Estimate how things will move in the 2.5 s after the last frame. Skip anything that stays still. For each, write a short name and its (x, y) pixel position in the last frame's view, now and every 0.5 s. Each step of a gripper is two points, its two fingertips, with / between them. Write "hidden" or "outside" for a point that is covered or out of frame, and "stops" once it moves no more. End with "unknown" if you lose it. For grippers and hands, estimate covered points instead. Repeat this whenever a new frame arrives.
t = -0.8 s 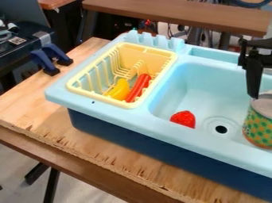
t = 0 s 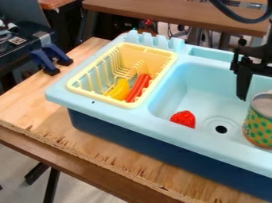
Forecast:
green and yellow patterned can: (263, 121) (263, 121) (263, 121) (261, 124) (259, 133) (261, 143)
black robot gripper: (242, 100)/(270, 109) (244, 97)/(270, 107) (243, 102)/(270, 113) (240, 108)/(270, 118) (239, 121)/(270, 132) (243, 141)/(270, 152)

